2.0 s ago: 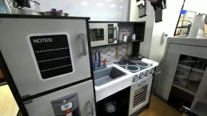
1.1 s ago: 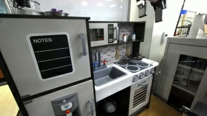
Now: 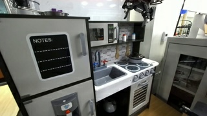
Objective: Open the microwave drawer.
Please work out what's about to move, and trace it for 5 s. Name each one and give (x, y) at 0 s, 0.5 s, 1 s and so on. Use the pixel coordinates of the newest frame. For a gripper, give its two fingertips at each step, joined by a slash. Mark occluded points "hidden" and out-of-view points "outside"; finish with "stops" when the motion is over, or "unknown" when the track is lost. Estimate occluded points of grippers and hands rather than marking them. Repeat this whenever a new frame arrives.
gripper: (143, 27)/(126, 19) (148, 28)/(132, 20) (140, 35)/(129, 27) (132, 37)/(125, 29) (130, 35)/(124, 27) (130, 35)/(124, 27) (130, 35)/(124, 27) (130, 35)/(124, 27) (132, 32)/(128, 25) stops

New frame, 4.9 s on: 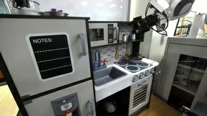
gripper: (132, 33)/(128, 25) (125, 33)/(121, 25) (125, 40)/(121, 33) (124, 40)/(121, 33) (120, 39)/(118, 32) (119, 40)/(116, 32) (120, 43)/(117, 35) (121, 44)/(118, 37) (123, 44)/(120, 37) (126, 47)/(123, 39) (132, 48)/(129, 41)

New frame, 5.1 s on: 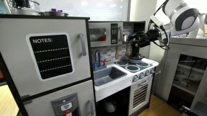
gripper: (131, 46)/(129, 39) (126, 35)/(125, 28) (124, 32)/(122, 25) (120, 34)/(118, 27) (120, 36)/(116, 28) (122, 37)/(116, 30) (124, 39)/(117, 31) (125, 41)/(118, 33) stops

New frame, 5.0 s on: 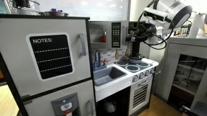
grey microwave door: (107, 35) (107, 35) (107, 35) (107, 35) (106, 36) (104, 36) (102, 36) (100, 37) (98, 37) stops
gripper: (125, 41)/(118, 33) (125, 41)/(118, 33) (126, 41)/(118, 33) (125, 45)/(116, 36) (124, 47)/(115, 38) (123, 48)/(112, 39) (122, 49)/(110, 39) (120, 51)/(108, 40) (118, 52)/(105, 40) (119, 53)/(107, 41) (133, 56)/(120, 43)

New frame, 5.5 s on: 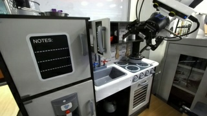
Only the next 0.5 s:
gripper: (140, 53)/(124, 39) (144, 50)/(126, 38)

